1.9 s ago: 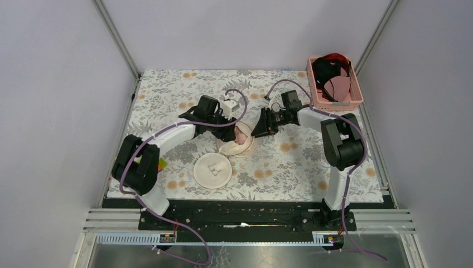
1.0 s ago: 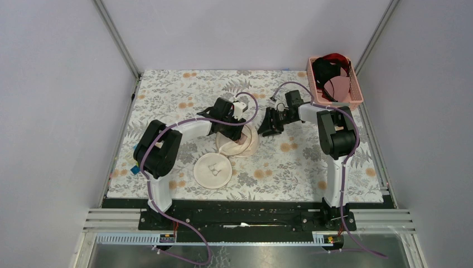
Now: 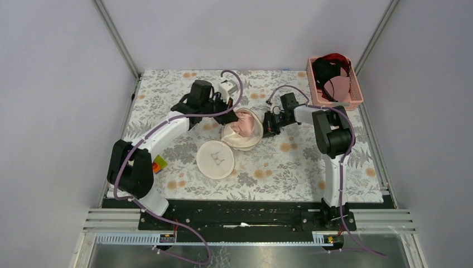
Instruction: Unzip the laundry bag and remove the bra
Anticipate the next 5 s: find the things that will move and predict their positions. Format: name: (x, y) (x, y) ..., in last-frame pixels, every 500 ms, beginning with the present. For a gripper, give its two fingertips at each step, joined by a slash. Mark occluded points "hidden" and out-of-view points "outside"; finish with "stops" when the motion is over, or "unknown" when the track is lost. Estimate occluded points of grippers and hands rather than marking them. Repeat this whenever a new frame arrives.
pink satin bra: (242, 124) (248, 124) (242, 113) (237, 110) (239, 110) (241, 112) (241, 112) (241, 113) (241, 113) (244, 110) (298, 64)
round white mesh laundry bag: (230, 144) (231, 148) (226, 156) stops
robot's left gripper: (238, 118)/(238, 118) (241, 117)/(241, 117) (235, 104)/(235, 104) (227, 103)/(227, 103) (231, 102)/(231, 102) (234, 105)/(234, 105) (234, 105)/(234, 105) (235, 106)/(235, 106) (235, 107)/(235, 107) (225, 108)/(235, 99) (213, 103)/(225, 95)
robot's right gripper: (257, 138)/(257, 138) (257, 138)/(257, 138) (257, 135)/(260, 136) (262, 113)/(273, 107) (249, 133)/(256, 112) (243, 125)/(246, 110) (245, 110)/(245, 109) (243, 130)/(244, 111) (244, 115)/(244, 115) (255, 99)/(255, 99) (312, 57)/(312, 57)

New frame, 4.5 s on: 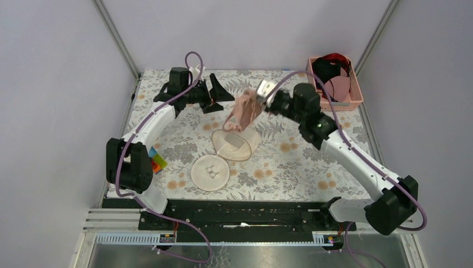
pink satin bra: (245, 110) (302, 60) (334, 66) (333, 78) (333, 88) stops
round white mesh laundry bag: (225, 156) (225, 156) (225, 156) (225, 156) (225, 156) (225, 156) (226, 156) (227, 156) (228, 151) (233, 148) (238, 149)
robot's left gripper: (224, 107)/(234, 98) (213, 102)/(225, 95) (208, 101)/(221, 94) (206, 107)/(219, 101) (196, 120)/(210, 116) (183, 144)/(195, 152) (192, 176)/(190, 187) (200, 182)/(197, 190) (204, 181)/(204, 181) (223, 153)/(223, 153) (238, 138)/(238, 138)
robot's right gripper: (258, 94)/(258, 94) (319, 55)/(319, 55) (350, 73)/(350, 73) (339, 75)/(339, 75) (337, 77)/(353, 80) (330, 72)/(349, 71) (267, 106)/(279, 100) (245, 134)/(251, 130) (247, 143)/(250, 142) stops

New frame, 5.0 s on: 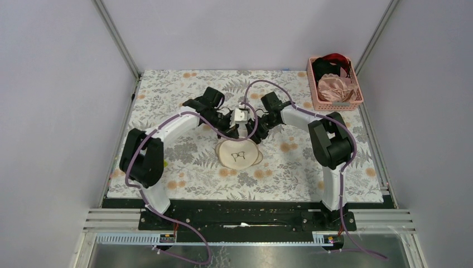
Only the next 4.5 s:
robot's left gripper: (239, 137)/(239, 137) (237, 130)/(237, 130) (229, 120)/(234, 128) (235, 139)/(238, 159) (237, 142)/(239, 157) (238, 137)/(240, 147) (232, 130)/(238, 147) (204, 92)/(219, 100) (165, 108)/(183, 109) (168, 122)/(185, 123)
robot's right gripper: (247, 146)/(250, 143) (258, 122)/(267, 117) (251, 119)/(259, 117) (237, 122)/(246, 118) (238, 129)/(245, 126) (241, 131)/(247, 128) (240, 132)/(250, 126) (262, 99)/(274, 94) (301, 112)/(315, 112) (301, 124)/(316, 124)

